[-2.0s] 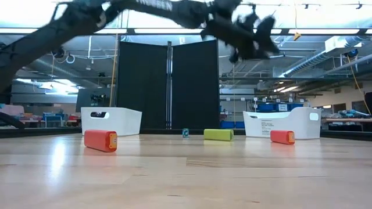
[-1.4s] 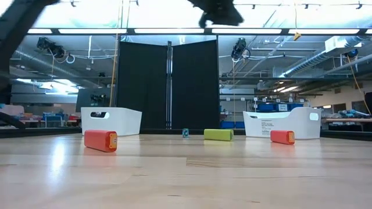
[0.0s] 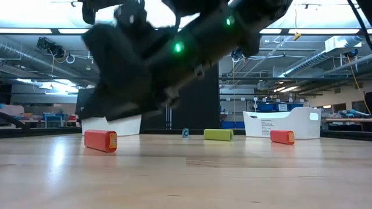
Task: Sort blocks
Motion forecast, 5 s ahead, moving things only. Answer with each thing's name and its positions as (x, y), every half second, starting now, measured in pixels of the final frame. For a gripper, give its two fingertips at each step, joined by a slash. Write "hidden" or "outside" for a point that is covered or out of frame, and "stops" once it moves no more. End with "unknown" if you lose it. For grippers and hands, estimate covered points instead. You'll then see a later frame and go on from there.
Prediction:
red block: (101, 140) (92, 134) (40, 72) hidden hidden hidden hidden hidden hidden hidden hidden
robot's left gripper: (130, 1)/outside outside outside outside outside outside outside outside (142, 6)/outside (175, 59)/(179, 55) (197, 89)/(202, 86)
robot's right gripper: (80, 119)/(106, 121) (98, 151)/(112, 149) (33, 70)/(43, 73) outside outside outside outside outside (149, 43)/(154, 48) (238, 39)/(241, 43) (267, 48)/(269, 51)

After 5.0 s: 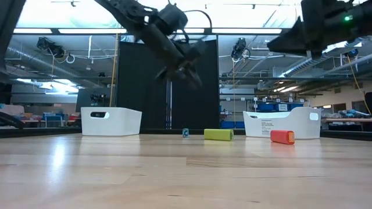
lime green block: (219, 135) (219, 135) (219, 135) (219, 135) (219, 135) (218, 135) (225, 127) (259, 95) (263, 98) hidden hidden
robot's left gripper: (196, 87)/(201, 84) (200, 98)/(205, 96) (224, 85)/(227, 82) (230, 89)/(231, 88) (224, 119)/(223, 120) (220, 129)/(217, 133) (220, 139)/(219, 141) (262, 88)/(265, 87) (270, 97)/(273, 96) (262, 94)/(272, 89) (218, 44)/(222, 41)
robot's right gripper: (266, 47)/(268, 50) (276, 69)/(277, 72) (276, 58)/(278, 61) (280, 34)/(280, 39) (285, 29)/(284, 34) (285, 27)/(284, 33) (285, 23)/(284, 29) outside outside outside (266, 28)/(267, 34)

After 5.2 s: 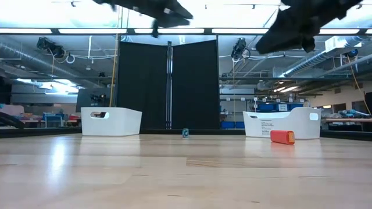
red block: (282, 137) (282, 137) (282, 137) (277, 136) (230, 112) (105, 34) hidden hidden hidden hidden hidden
robot's left gripper: (193, 24)/(196, 19) (158, 15)/(160, 8) (157, 14)/(160, 7) (158, 12)/(160, 5) outside outside outside outside outside outside (157, 37)/(160, 30)
robot's right gripper: (255, 49)/(258, 53) (270, 100)/(285, 102) (272, 130)/(292, 127) (273, 146)/(286, 146) (227, 124)/(232, 126) (101, 37)/(106, 44) outside outside outside outside (143, 17)/(143, 18)

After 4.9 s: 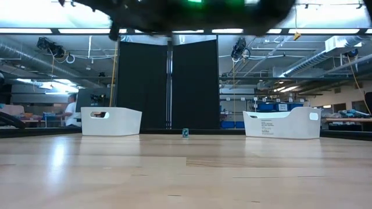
teal block: (185, 133) (185, 133) (185, 133) (185, 133) (184, 133) (176, 120) (158, 87) (127, 89) hidden hidden hidden
robot's left gripper: (151, 21)/(154, 14) (172, 91)/(179, 87) (179, 113)/(196, 112) (176, 125)/(193, 125) (177, 136)/(192, 136) (183, 137)/(186, 137) (165, 95)/(167, 95) (125, 89)/(128, 90) (122, 91)/(133, 92) (131, 50)/(135, 45) (128, 45)/(128, 45)
robot's right gripper: (100, 12)/(101, 12) (229, 8)/(229, 9) (243, 2)/(243, 2) (246, 1)/(246, 2) outside/(247, 0) outside/(247, 1) outside/(247, 0) outside outside outside (241, 15)/(241, 15)

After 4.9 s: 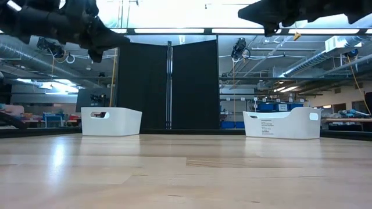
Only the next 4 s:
robot's left gripper: (130, 41)/(130, 41) (116, 46)/(116, 46) (106, 44)/(106, 44) (104, 54)/(104, 54) (91, 49)/(90, 49) (95, 53)/(95, 53) stops
robot's right gripper: (237, 15)/(237, 15) (279, 38)/(279, 38) (299, 41)/(299, 41) (306, 45)/(306, 45) (307, 47)/(305, 48) stops

